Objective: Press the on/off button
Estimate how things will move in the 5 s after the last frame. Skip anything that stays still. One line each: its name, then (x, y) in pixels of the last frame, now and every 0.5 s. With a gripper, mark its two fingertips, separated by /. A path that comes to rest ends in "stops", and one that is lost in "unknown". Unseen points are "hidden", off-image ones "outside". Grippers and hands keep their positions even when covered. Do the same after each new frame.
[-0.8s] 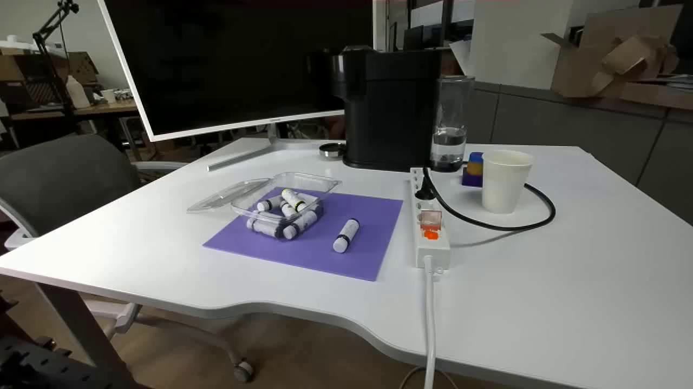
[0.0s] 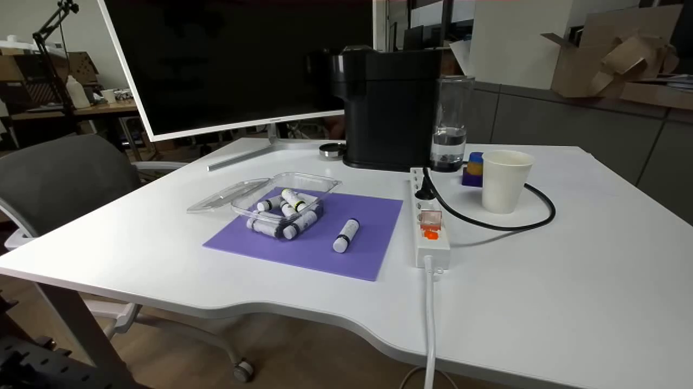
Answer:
black Robotiq gripper: outside outside (335, 71)/(442, 62) (368, 116)/(445, 112) (380, 138)/(454, 136) (389, 162)/(450, 160) (408, 208)/(432, 207) (419, 221)/(433, 221) (429, 230)/(436, 230) (429, 234)/(434, 234) (429, 236)/(435, 236)

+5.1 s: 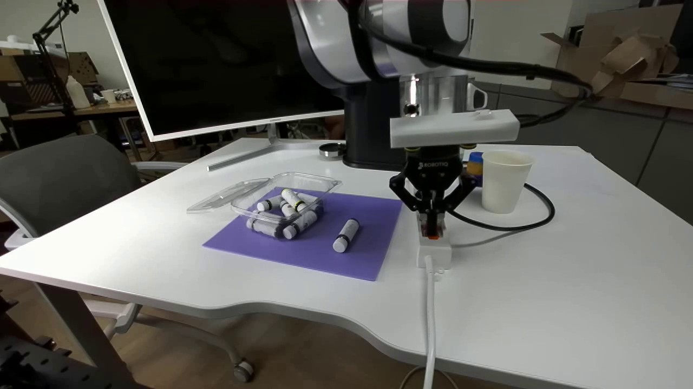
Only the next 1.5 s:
black Robotiq gripper: (429, 237)/(435, 237) (409, 219)/(431, 219) (389, 202)/(428, 201) (372, 188)/(424, 187)

